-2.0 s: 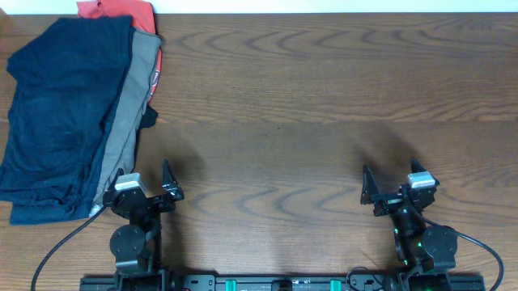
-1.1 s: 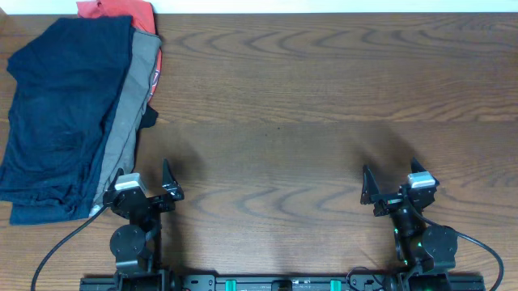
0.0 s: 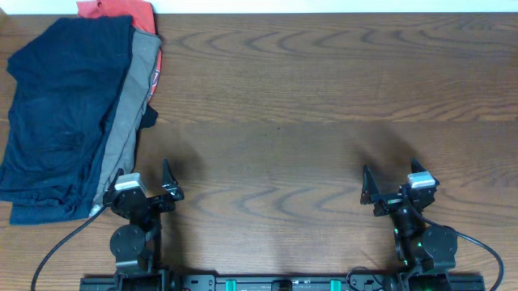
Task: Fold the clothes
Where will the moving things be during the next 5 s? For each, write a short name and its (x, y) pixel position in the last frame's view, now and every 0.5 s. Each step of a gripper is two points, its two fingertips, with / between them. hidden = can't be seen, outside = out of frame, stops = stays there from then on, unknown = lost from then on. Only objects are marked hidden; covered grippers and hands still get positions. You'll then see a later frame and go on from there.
robot's left gripper: (124, 169)/(166, 160) (124, 169)/(166, 160) (124, 169)/(166, 160) (124, 168)/(166, 160) (128, 166)/(169, 158) (120, 134)/(164, 125) (116, 106)/(162, 102) (94, 112)/(137, 106) (82, 131)/(121, 126) (92, 132)/(115, 130) (90, 136)/(98, 135)
robot's right gripper: (365, 166)/(408, 159) (365, 166)/(408, 159) (365, 166)/(408, 159) (372, 162)/(417, 157) (383, 154)/(431, 152) (377, 112)/(427, 103) (350, 63)/(392, 53) (337, 69)/(374, 58) (336, 69)/(372, 59) (339, 69)/(369, 61) (340, 69)/(368, 62)

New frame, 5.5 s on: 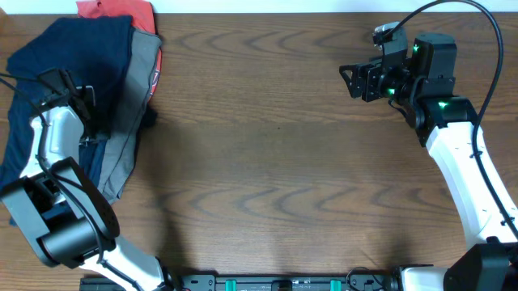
navy blue shorts: (66, 96) (129, 87) (193, 77) (252, 80) (269, 82) (275, 82) (274, 82) (274, 82) (315, 86) (355, 89) (340, 107)
robot's left gripper: (92, 133)/(93, 133) (128, 96)/(129, 96) (225, 66)/(226, 66) (305, 81)/(306, 82) (298, 90)/(314, 96) (256, 81)/(274, 84) (253, 91)/(271, 95) (253, 93)/(270, 98) (254, 86)/(272, 91) (245, 62)/(264, 68) (248, 73)/(267, 80)
robot's right gripper: (341, 69)/(367, 62) (342, 66)/(366, 59) (359, 66)/(382, 62) (399, 77)/(421, 80) (388, 85)/(415, 83) (349, 98)/(372, 91) (333, 101)/(355, 90) (340, 100)/(343, 97) (345, 89)/(345, 89) (381, 33)/(381, 33) (353, 47)/(353, 47)

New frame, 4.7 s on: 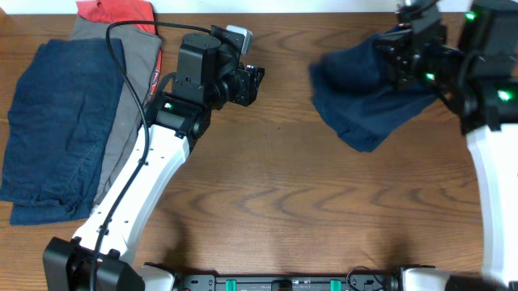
navy blue shorts: (372, 91) (335, 106) (325, 106) (321, 104) (322, 104) (321, 95) (321, 74) (328, 55) (332, 85) (325, 106) (319, 144)
robot's left gripper: (244, 64)/(263, 70) (251, 74)/(269, 80) (252, 101)/(271, 110) (271, 144)/(290, 168) (285, 156)/(306, 177) (297, 163)/(297, 163) (244, 62)/(245, 63) (229, 42)/(230, 42) (218, 61)/(219, 61) (197, 61)/(198, 62) (189, 104)/(190, 105)
robot's right gripper: (370, 44)/(370, 44) (353, 44)/(353, 44) (344, 39)/(344, 39) (347, 38)/(347, 38) (347, 41)/(347, 41) (350, 39)/(350, 39) (397, 20)/(397, 20) (442, 12)/(442, 12) (460, 47)/(460, 47) (470, 71)/(470, 71) (460, 125)/(460, 125)

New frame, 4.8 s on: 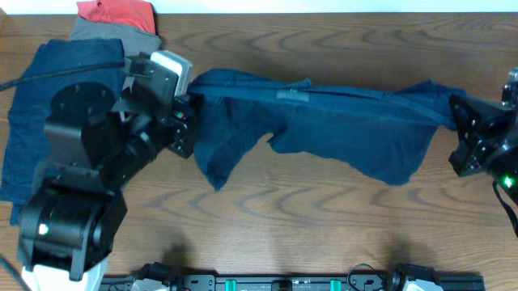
navy blue shorts: (321, 122) (317, 177) (317, 168) (315, 147) (312, 118) (305, 103) stops
robot's left gripper: (197, 85)/(199, 85) (191, 144)/(192, 144) (209, 130)/(210, 130) (239, 69)/(240, 70) (243, 42)/(251, 45) (210, 30)/(244, 36) (193, 87)/(229, 90) (237, 118)/(270, 131) (276, 144)/(294, 158) (284, 153)/(285, 153) (280, 149)/(281, 150)
robot's right gripper: (456, 99)/(456, 99) (461, 178)/(461, 178) (446, 128)/(446, 128) (417, 63)/(417, 63) (388, 47)/(390, 47) (360, 35)/(393, 33) (360, 73)/(393, 77) (342, 77)/(374, 79) (359, 74)/(391, 77) (364, 79)/(396, 83) (364, 79)/(396, 83)

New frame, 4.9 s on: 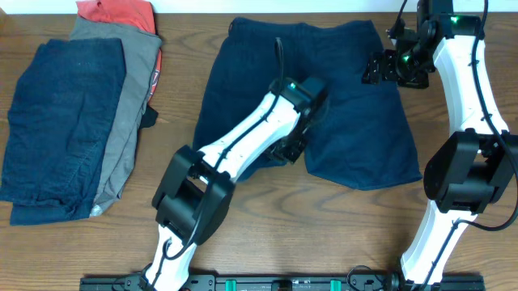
navy blue shorts: (306, 103) (305, 106) (305, 106) (305, 106) (304, 106) (303, 106) (303, 106) (303, 106) (303, 106) (295, 110) (289, 115)
robot's left gripper: (277, 157)/(278, 157) (282, 148)/(283, 149) (283, 159)/(293, 166) (284, 164)/(294, 170) (250, 100)/(268, 106) (175, 84)/(194, 83) (166, 82)/(185, 81) stops
robot's right gripper: (364, 79)/(396, 83) (364, 81)/(396, 85) (364, 81)/(396, 85) (365, 90)/(397, 95) (367, 112)/(397, 118) (319, 147)/(347, 145) (308, 175)/(326, 167) (321, 183)/(335, 175) (337, 169)/(337, 169) (313, 169)/(313, 169) (325, 158)/(343, 151)

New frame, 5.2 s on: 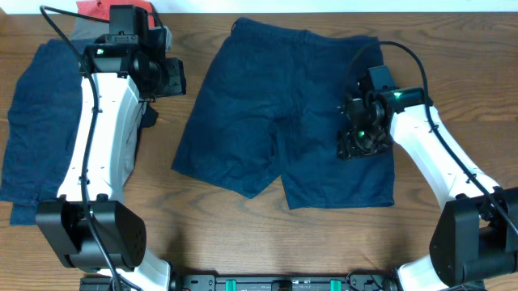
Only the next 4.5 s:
navy blue shorts: (289, 116) (289, 116) (289, 116) (299, 117) (321, 120) (321, 120) (322, 120) (322, 120) (323, 128) (323, 129)
robot's left gripper: (166, 84)/(185, 82) (166, 83)/(185, 81) (163, 77)/(190, 76) (159, 72)/(195, 71) (189, 84)/(222, 87) (228, 52)/(260, 66) (228, 71)/(256, 84) (233, 85)/(242, 89) (202, 129)/(217, 129) (196, 121)/(213, 121)
robot's right gripper: (340, 154)/(358, 152) (356, 169)/(364, 170) (377, 177)/(384, 180) (387, 163)/(396, 168) (433, 147)/(444, 155) (456, 100)/(478, 110) (404, 90)/(427, 95) (390, 90)/(413, 94) (370, 91)/(392, 95) (323, 115)/(343, 116)

